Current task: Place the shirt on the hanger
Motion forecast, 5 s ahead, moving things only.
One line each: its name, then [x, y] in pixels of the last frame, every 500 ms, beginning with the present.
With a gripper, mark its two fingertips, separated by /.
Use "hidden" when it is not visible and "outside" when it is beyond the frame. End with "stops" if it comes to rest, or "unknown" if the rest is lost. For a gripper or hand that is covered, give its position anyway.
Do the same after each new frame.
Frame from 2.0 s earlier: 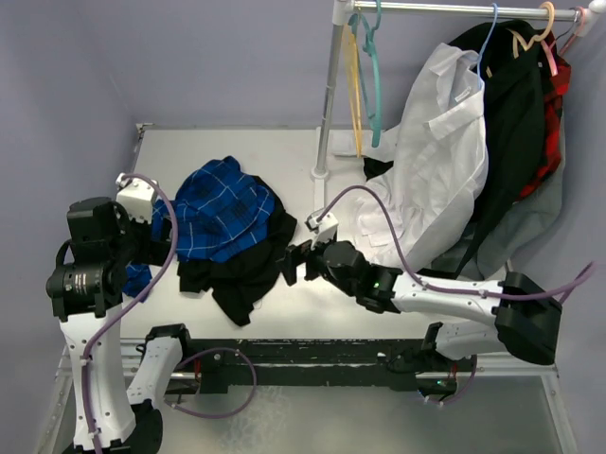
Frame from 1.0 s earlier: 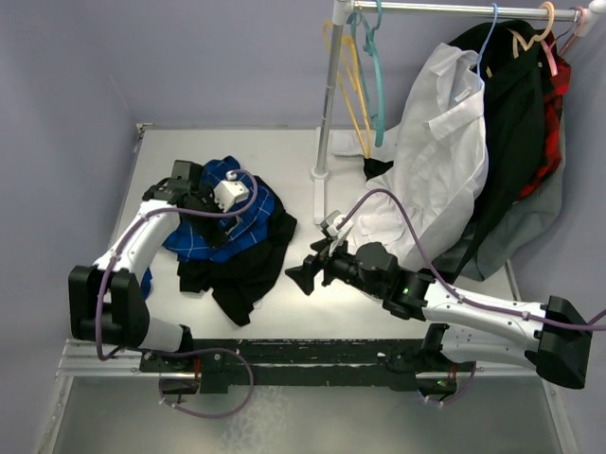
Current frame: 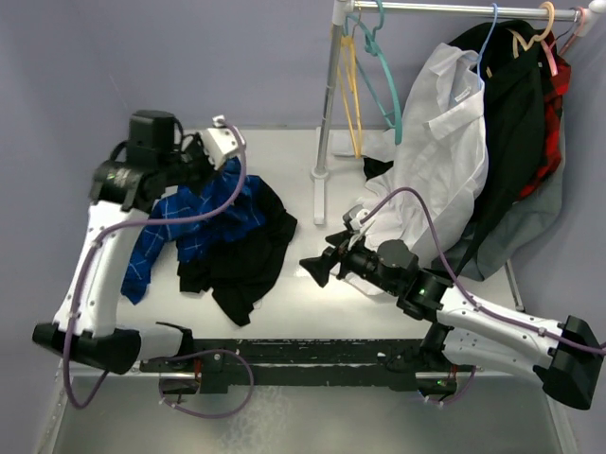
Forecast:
blue plaid shirt: [197, 219] [199, 230] [199, 230] [197, 231] [201, 230] [212, 229] [218, 199] [217, 202] [218, 202] [217, 195] [207, 149]
robot's left gripper: [222, 171]/[222, 171] [205, 162]/[205, 162] [205, 169]/[205, 169] [207, 172]/[207, 172] [209, 175]/[209, 175] [191, 161]/[216, 195] [219, 220]/[236, 253] [220, 200]/[241, 229] [232, 220]/[232, 220] [178, 159]/[178, 159] [89, 89]/[89, 89]
robot's right gripper: [301, 260]/[324, 239] [294, 233]/[320, 207] [256, 210]/[275, 182] [230, 204]/[246, 178] [227, 189]/[227, 189] [268, 151]/[268, 151] [257, 117]/[257, 117] [260, 126]/[260, 126] [265, 130]/[265, 130] [266, 96]/[266, 96] [266, 37]/[266, 37]

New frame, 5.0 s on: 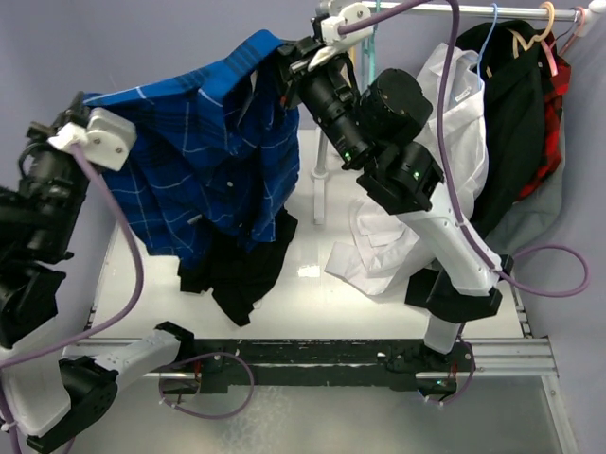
blue plaid shirt: [206, 147] [218, 193] [229, 240] [231, 246] [231, 248] stops
robot's left gripper: [84, 88]/[84, 88] [174, 195]/[174, 195] [194, 191]/[194, 191] [158, 188]/[158, 188] [167, 196]/[167, 196] [166, 202]/[166, 202] [166, 204]/[166, 204] stops
robot's right gripper: [265, 39]/[265, 39] [262, 226]/[262, 226] [239, 193]/[239, 193] [255, 180]/[255, 180] [250, 184]/[253, 184] [259, 188]/[283, 182] [285, 222]/[297, 206] [287, 206]/[296, 197] [287, 220]/[294, 215] [282, 221]/[285, 219] [298, 222]/[298, 222]

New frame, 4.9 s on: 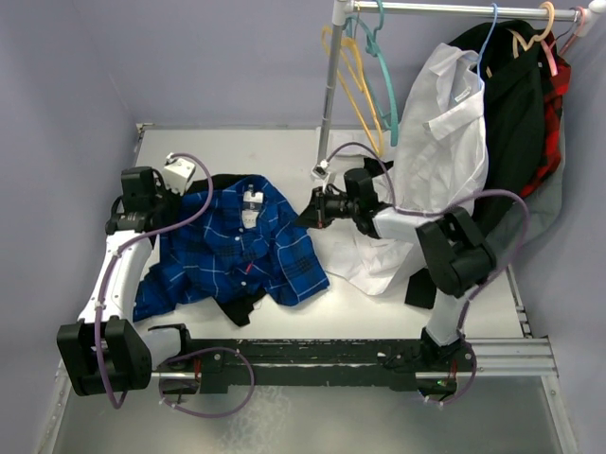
teal hanger: [376, 68] [371, 68] [373, 68] [370, 68] [369, 68] [369, 68] [374, 68] [376, 68] [387, 65] [389, 71] [397, 68]
yellow hanger: [356, 82] [353, 83] [353, 83] [350, 83] [350, 83] [347, 83] [342, 83] [347, 83] [349, 90] [348, 83] [349, 91]
robot's left gripper: [168, 206]/[168, 206] [171, 211]/[171, 211] [182, 213]/[182, 213] [188, 215]/[188, 215] [175, 210]/[203, 222] [175, 210]/[204, 222] [175, 211]/[204, 223] [180, 214]/[202, 223] [199, 197]/[221, 219] [201, 204]/[222, 224] [201, 205]/[222, 225]
robot's right gripper: [294, 223]/[294, 223] [315, 238]/[315, 238] [309, 253]/[329, 235] [413, 98]/[459, 70] [339, 75]/[378, 70] [363, 72]/[396, 73] [366, 79]/[395, 81] [366, 75]/[383, 75] [385, 72]/[400, 70] [387, 90]/[416, 85] [370, 54]/[410, 47]

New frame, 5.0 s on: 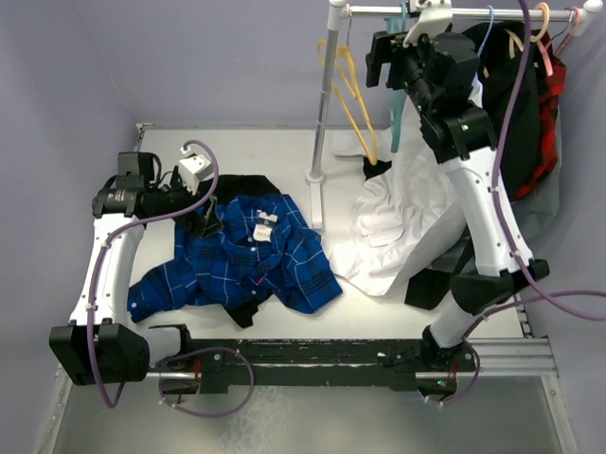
teal hanger: [398, 68] [385, 64] [388, 76] [391, 83] [391, 83] [386, 83] [390, 83] [392, 77] [385, 74] [403, 89] [424, 179]
yellow hanger: [349, 92] [338, 87] [338, 92] [348, 102] [357, 110] [341, 101] [349, 109] [350, 104] [350, 112] [350, 113] [343, 113]
white clothes rack: [437, 103] [437, 103] [438, 105] [436, 109] [432, 114] stops
robot's left gripper: [201, 205]/[223, 225] [202, 209]/[223, 228] [202, 210]/[223, 229] [201, 211]/[223, 228] [201, 211]/[223, 228] [201, 212]/[223, 229] [203, 213]/[224, 229] [204, 214]/[225, 230] [204, 216]/[225, 232] [205, 217]/[226, 233] [218, 209]/[243, 225]
robot's right gripper: [369, 54]/[409, 47] [369, 62]/[401, 58] [388, 65]/[406, 64] [398, 69]/[415, 65] [411, 89]/[411, 89] [389, 81]/[417, 71] [378, 65]/[409, 52] [385, 69]/[396, 65] [385, 69]/[386, 69] [406, 75]/[408, 75] [429, 172]/[430, 172]

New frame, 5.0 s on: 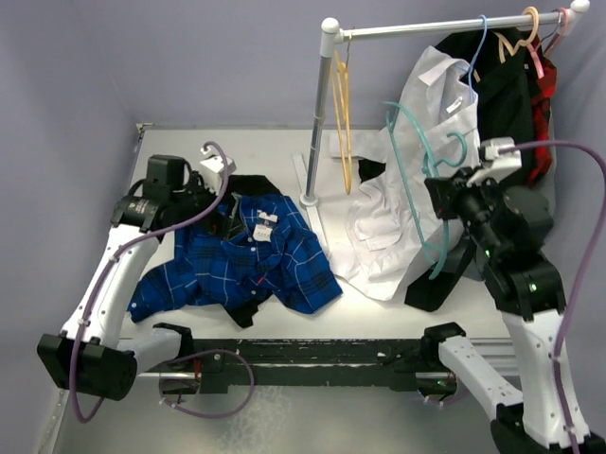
teal hanger: [425, 184] [411, 253] [389, 291] [376, 277] [361, 262] [334, 256] [308, 253] [291, 243] [273, 236] [261, 230] [256, 228]
robot's left gripper: [219, 210]/[244, 227] [225, 221]/[252, 230] [239, 224]/[252, 229] [234, 213]/[234, 213] [230, 216]/[230, 216] [231, 218]/[231, 218] [230, 218]/[230, 218] [232, 219]/[232, 219] [235, 220]/[235, 220] stops
robot's right gripper: [429, 176]/[431, 176] [411, 255]/[412, 255] [395, 282]/[395, 282] [379, 270]/[380, 270] [365, 256]/[366, 255] [336, 246]/[337, 246] [311, 246]/[312, 246] [288, 238]/[289, 237] [266, 225]/[267, 225] [250, 223]/[251, 222] [244, 224]/[245, 224]

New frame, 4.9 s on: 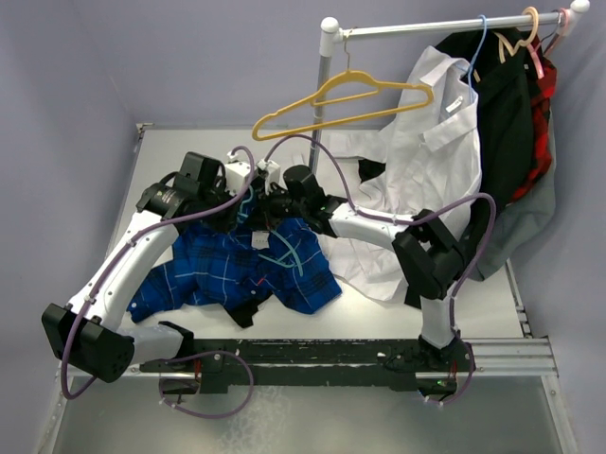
teal hanger: [257, 228] [256, 228] [256, 228] [256, 228] [256, 228] [257, 228] [257, 233] [256, 235] [252, 240] [259, 251] [261, 254]
robot's left gripper: [235, 224]/[235, 224] [217, 210]/[239, 236] [220, 207]/[221, 238] [223, 181]/[223, 207] [226, 186]/[227, 205] [240, 197]/[239, 211] [242, 222]/[239, 236] [243, 233]/[242, 236] [239, 236]/[238, 240] [247, 245]/[245, 251] [248, 250]/[246, 256]
robot's right gripper: [244, 224]/[245, 224] [243, 223]/[244, 223] [243, 223]/[244, 223] [244, 223]/[245, 223] [245, 223]/[245, 223] [245, 223]/[246, 222] [246, 227]/[246, 226] [246, 231]/[246, 230] [258, 220]/[279, 199] [305, 237]/[327, 226] [295, 241]/[313, 231]

